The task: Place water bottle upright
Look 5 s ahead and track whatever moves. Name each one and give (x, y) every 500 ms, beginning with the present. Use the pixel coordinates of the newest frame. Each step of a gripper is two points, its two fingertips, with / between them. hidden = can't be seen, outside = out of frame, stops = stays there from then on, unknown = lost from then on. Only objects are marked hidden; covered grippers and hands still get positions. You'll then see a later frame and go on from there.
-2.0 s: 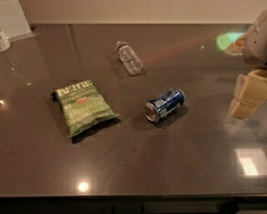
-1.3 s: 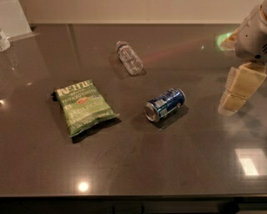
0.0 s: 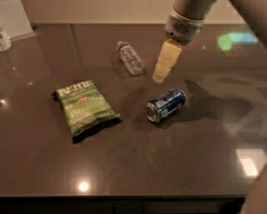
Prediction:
robot gripper: (157, 80)/(174, 41) (141, 75)/(168, 43) (132, 68)/(165, 42) (126, 64)/(163, 42) (119, 61)/(159, 41) (113, 63)/(153, 43) (106, 65)/(147, 44) (106, 64)/(146, 43) (111, 63)/(150, 41) (113, 62)/(152, 41) (113, 63)/(151, 42)

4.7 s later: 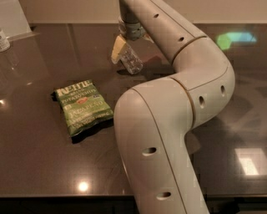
clear plastic water bottle: (129, 58) (129, 58) (129, 58) (130, 58) (132, 57) (131, 52) (128, 45) (125, 38) (123, 36) (123, 35) (127, 36)
robot gripper: (114, 62)/(153, 41) (113, 64)/(151, 43) (113, 66)/(150, 46) (117, 67)/(147, 50) (126, 65)/(141, 53) (127, 60)/(141, 49) (125, 53)/(135, 43) (122, 48)/(130, 38) (121, 47)/(126, 37) (118, 48)/(124, 38) (123, 50)/(127, 39)

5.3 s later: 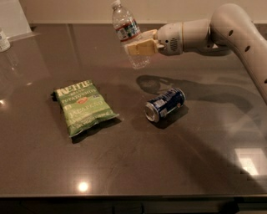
clear plastic water bottle: (131, 36) (136, 38) (140, 42) (141, 48) (141, 52) (140, 53) (139, 53) (137, 54) (136, 55) (135, 57) (133, 59)
robot gripper: (126, 50)/(131, 39) (132, 52)/(136, 41) (136, 57)/(140, 45) (137, 62)/(141, 50) (136, 65)/(140, 53) (135, 66)/(139, 55) (134, 66)/(139, 55) (132, 67)/(137, 55) (131, 68)/(136, 56) (130, 71)/(136, 58) (129, 74)/(135, 59)

